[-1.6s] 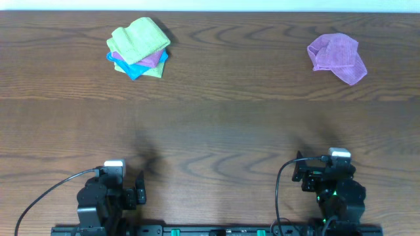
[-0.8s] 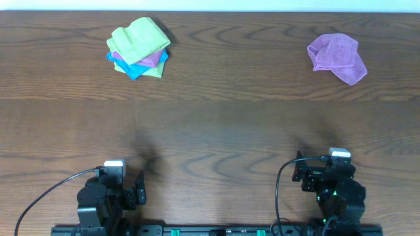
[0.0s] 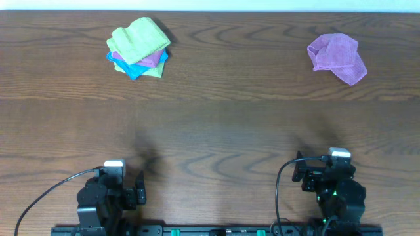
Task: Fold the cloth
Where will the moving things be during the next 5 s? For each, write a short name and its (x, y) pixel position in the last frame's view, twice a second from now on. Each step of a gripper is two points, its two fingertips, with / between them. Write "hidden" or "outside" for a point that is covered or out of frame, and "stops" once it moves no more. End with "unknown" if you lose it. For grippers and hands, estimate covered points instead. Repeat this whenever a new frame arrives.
purple cloth: (337, 57) (337, 57) (337, 57) (337, 57) (337, 57) (337, 57) (337, 57) (336, 58) (328, 62) (298, 87) (261, 116)
robot's right gripper: (299, 153)/(333, 156) (300, 152)/(334, 155) (332, 83)/(372, 94) (356, 32)/(393, 46) (348, 41)/(377, 55) (340, 47)/(367, 60) (340, 53)/(356, 62) (348, 55)/(348, 55) (342, 38)/(342, 38) (292, 59)/(292, 59) (281, 113)/(281, 113)

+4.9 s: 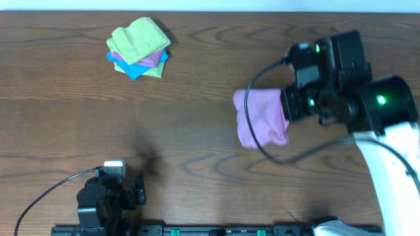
purple cloth: (262, 117) (257, 113) (253, 109) (248, 104) (248, 104) (248, 104) (248, 104) (248, 104) (248, 104) (250, 104) (254, 103)
robot's right gripper: (282, 101)/(282, 101) (274, 129)/(274, 129) (278, 81)/(287, 80) (289, 78)/(317, 84) (264, 96)/(278, 106) (259, 107)/(268, 119) (258, 108)/(266, 121) (256, 105)/(264, 117) (248, 106)/(254, 116) (252, 116)/(252, 116) (272, 98)/(272, 98)

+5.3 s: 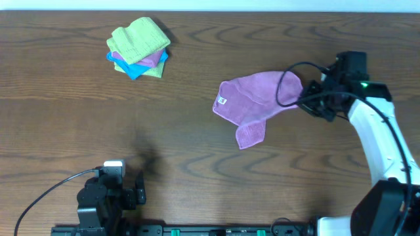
purple cloth: (257, 102) (272, 110) (284, 116) (287, 117) (287, 117) (287, 117) (287, 117) (287, 117) (285, 117) (281, 118) (273, 114)
robot's left gripper: (108, 173)/(141, 172) (106, 173)/(139, 172) (125, 154)/(155, 156) (135, 121)/(164, 120) (156, 100)/(176, 93) (162, 101)/(180, 94) stops
robot's right gripper: (299, 103)/(299, 103) (336, 108)/(336, 108) (342, 107)/(342, 107) (332, 100)/(351, 110) (307, 95)/(325, 102) (262, 105)/(276, 104) (266, 106)/(266, 106) (265, 111)/(265, 111) (253, 114)/(253, 114) (225, 103)/(225, 103) (219, 89)/(219, 89)

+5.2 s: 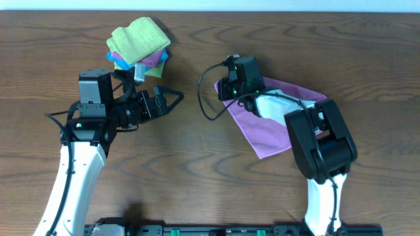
robot's left gripper: (165, 103)/(182, 94) (167, 102)/(185, 92) (177, 111)/(199, 100) (207, 122)/(227, 107) (226, 132)/(243, 115) (235, 139)/(253, 122) (241, 143)/(259, 125) (249, 143)/(264, 127) (251, 138)/(261, 129) (249, 140)/(259, 132) (255, 138)/(258, 135)
robot's right gripper: (218, 83)/(218, 83) (212, 70)/(224, 69) (283, 67)/(297, 70) (328, 85)/(345, 91) (340, 94)/(354, 104) stops

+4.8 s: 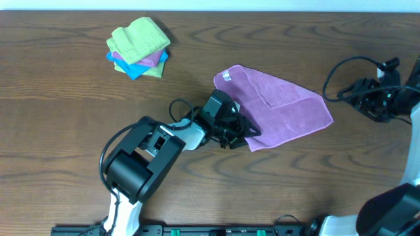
purple cloth: (270, 108) (270, 106) (258, 104) (255, 104) (255, 104) (254, 103) (253, 102) (252, 101) (251, 101) (250, 92) (254, 74)
robot's left gripper: (252, 140)/(260, 133) (257, 131)/(257, 131) (230, 112)/(230, 111) (227, 112)/(227, 111) (227, 112)/(228, 112) (227, 112)/(228, 112) (227, 112)/(228, 112) (228, 113)/(228, 112) (228, 110)/(228, 110) (223, 82)/(223, 82) (223, 52)/(223, 51)
robot's right gripper: (338, 94)/(352, 104) (335, 99)/(349, 109) (318, 121)/(332, 131) (312, 141)/(326, 152) (306, 134)/(318, 145) (299, 130)/(308, 141) (285, 123)/(291, 131) (278, 130)/(283, 139) (283, 136)/(283, 136) (287, 118)/(287, 118) (289, 67)/(289, 67)

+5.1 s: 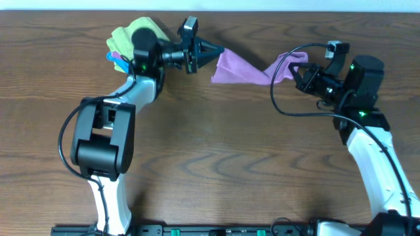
purple cloth: (256, 69) (258, 64) (246, 55) (241, 38) (241, 54) (241, 64) (242, 74) (242, 81) stops
robot's left gripper: (223, 47)/(223, 46) (219, 39)/(219, 38) (202, 34)/(203, 33) (197, 17)/(198, 17) (193, 53)/(193, 53) (195, 78)/(196, 78) (203, 98)/(204, 98) (206, 118)/(222, 113) (220, 126)/(237, 121) (219, 127)/(238, 121) (222, 121)/(242, 115)
robot's right gripper: (291, 64)/(291, 64) (296, 62)/(296, 62) (285, 43)/(285, 43) (286, 19)/(286, 19) (279, 57)/(279, 57) (279, 80)/(279, 80) (280, 81)/(280, 81) (280, 80)/(280, 80) (279, 80)/(279, 80) stops

